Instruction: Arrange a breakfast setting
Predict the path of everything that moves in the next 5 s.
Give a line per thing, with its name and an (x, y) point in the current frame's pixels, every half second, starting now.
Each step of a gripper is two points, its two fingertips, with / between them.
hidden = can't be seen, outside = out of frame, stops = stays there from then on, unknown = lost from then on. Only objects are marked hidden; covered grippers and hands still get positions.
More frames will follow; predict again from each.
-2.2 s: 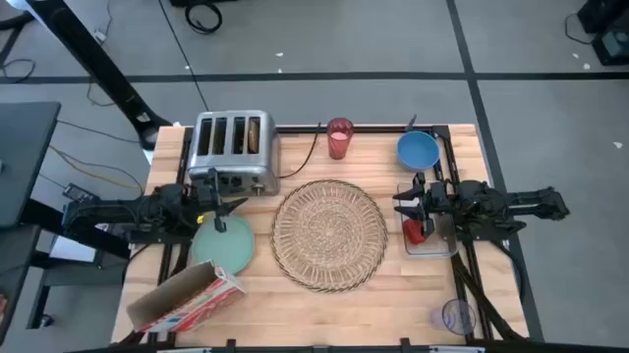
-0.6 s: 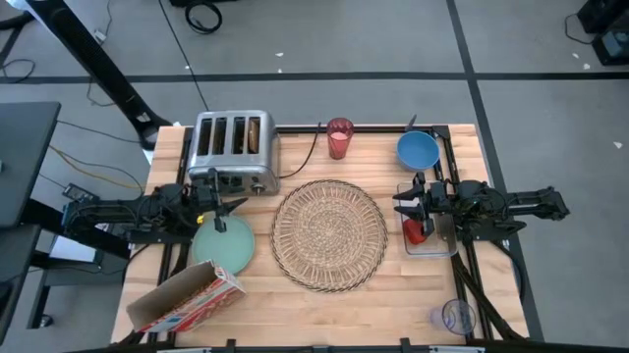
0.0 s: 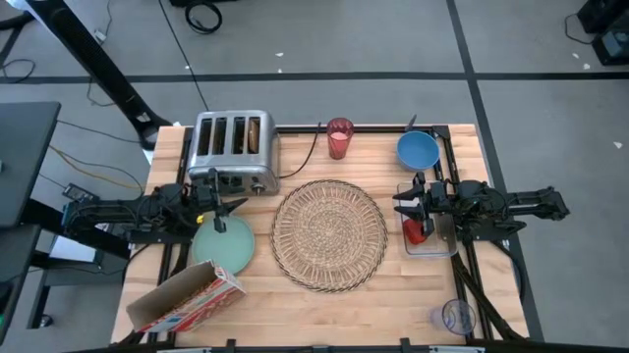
robot's left gripper: (247, 190)/(248, 199) (246, 189)/(247, 198) (241, 181)/(242, 191) (248, 166)/(249, 176) (245, 139)/(246, 148) (249, 125)/(252, 133) (254, 141)/(256, 148) (270, 179)/(270, 188) stops
robot's right gripper: (393, 207)/(392, 197) (393, 206)/(392, 196) (402, 189)/(401, 180) (414, 146)/(415, 140) (439, 115)/(438, 109) (407, 121)/(414, 115) (398, 139)/(407, 134) (393, 153)/(406, 144) (395, 167)/(408, 159) (398, 167)/(407, 161) (400, 164)/(403, 162)

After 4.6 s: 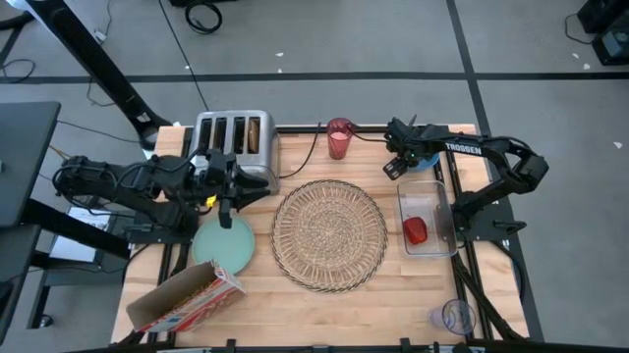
blue bowl: (418, 151) (419, 149) (421, 147) hidden (370, 179) (355, 194) (341, 209) (335, 217) stops
robot's left gripper: (270, 183)/(271, 191) (270, 183)/(271, 191) (270, 183)/(270, 191) (270, 180)/(270, 189) (270, 181)/(270, 191) (260, 197)/(258, 208) stops
robot's right gripper: (399, 167)/(406, 161) (400, 163)/(402, 162) (405, 159)/(405, 158) (400, 151)/(400, 151) (374, 206)/(374, 206) (345, 238)/(345, 238) (344, 237)/(344, 237) (345, 241)/(345, 241) (350, 241)/(349, 238) (346, 244)/(342, 236) (359, 226)/(356, 215)

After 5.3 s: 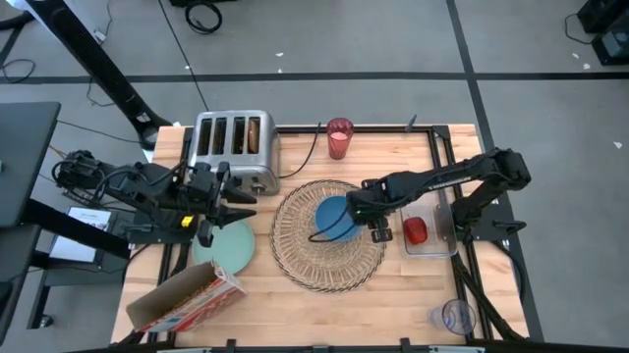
Life cereal box: (187, 300) (187, 300) (187, 300) (187, 300) (187, 300) (187, 300) (189, 299) (191, 298) (214, 287) (224, 281) (226, 281)
robot's left gripper: (259, 202)/(257, 212) (259, 202)/(257, 212) (256, 199)/(254, 209) (242, 244)/(239, 254) (201, 304)/(203, 309) (192, 300)/(194, 304) (197, 301)/(198, 305) (204, 297)/(204, 298) (229, 280)/(229, 280) (236, 269)/(237, 277) (225, 284)/(226, 295)
robot's right gripper: (369, 223)/(367, 213) (358, 227)/(357, 217) (359, 224)/(358, 214) (371, 198)/(373, 187) (380, 200)/(382, 188) (384, 213)/(385, 201) (382, 207)/(384, 195) (382, 204)/(383, 191) (382, 201)/(384, 188) (381, 198)/(384, 186) (370, 207)/(370, 194)

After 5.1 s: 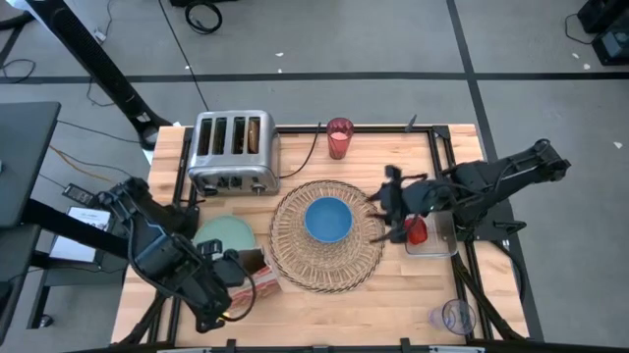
Life cereal box: (227, 281) (224, 284) (241, 284) (253, 273) (264, 262) (270, 258) (276, 253) (331, 207) (369, 185) (374, 175) (372, 165)
robot's left gripper: (226, 286)/(226, 297) (226, 294)/(226, 295) (236, 288)/(236, 288) (242, 280)/(242, 280) (254, 266)/(254, 266) (263, 261)/(263, 261) (246, 248)/(248, 262) (221, 185)/(219, 203) (288, 179)/(290, 205) (306, 185)/(309, 215) (315, 173)/(322, 201)
robot's right gripper: (364, 217)/(363, 204) (340, 269)/(335, 246) (337, 285)/(333, 259) (308, 289)/(306, 258) (295, 278)/(291, 248) (291, 263)/(289, 249) (295, 257)/(294, 247) (343, 217)/(340, 206) (380, 197)/(375, 185) (379, 190)/(374, 178) (372, 181)/(368, 168)

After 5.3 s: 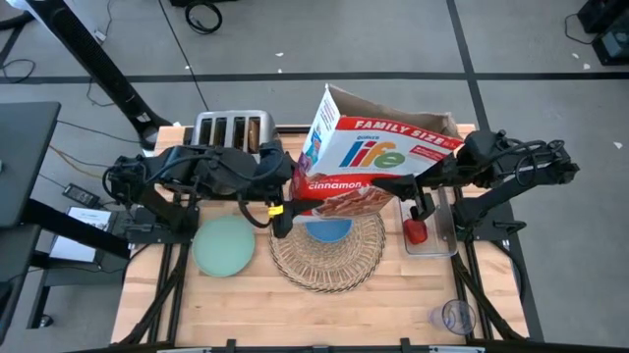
Life cereal box: (371, 159) (375, 154) (378, 150) (372, 138) (347, 103) (333, 75) (362, 75) (373, 76) (372, 78) (376, 81) (397, 93)
robot's left gripper: (319, 176)/(325, 202) (324, 173)/(329, 200) (326, 173)/(330, 195) (315, 165)/(318, 187) (303, 124)/(305, 150) (327, 112)/(331, 137) (344, 110)/(349, 135) (363, 123)/(366, 147) (365, 124)/(368, 150) (352, 133)/(354, 166) (302, 158)/(306, 187)
robot's right gripper: (372, 177)/(368, 164) (373, 173)/(370, 160) (375, 171)/(372, 156) (396, 159)/(389, 127) (402, 171)/(395, 135) (379, 172)/(372, 135) (394, 161)/(381, 122) (399, 146)/(389, 113) (398, 140)/(391, 114) (410, 139)/(404, 114) (429, 151)/(421, 130)

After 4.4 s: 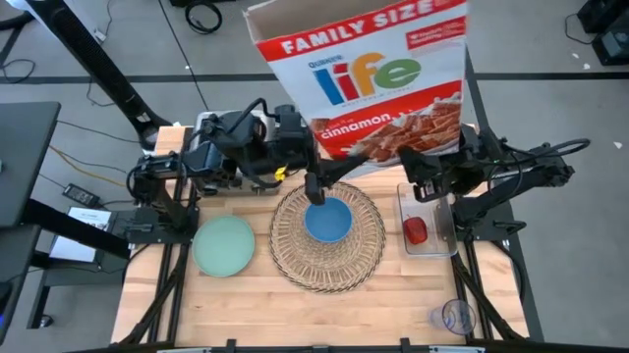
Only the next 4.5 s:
Life cereal box: (371, 79) (398, 86) (392, 118) (403, 136) (413, 155) (412, 168) (404, 177) (395, 186) (399, 175) (403, 163)
robot's left gripper: (360, 129)/(363, 161) (312, 156)/(314, 186) (276, 163)/(286, 187) (277, 150)/(290, 172) (299, 163)/(313, 182) (303, 190)/(317, 208) (296, 195)/(311, 213) (301, 195)/(316, 213) (287, 204)/(303, 220) (288, 211)/(306, 219)
robot's right gripper: (402, 138)/(397, 113) (427, 147)/(420, 125) (428, 163)/(421, 145) (439, 173)/(431, 156) (458, 181)/(447, 164) (447, 191)/(438, 174) (437, 198)/(429, 182) (433, 200)/(426, 184) (435, 193)/(429, 176) (440, 185)/(434, 168)

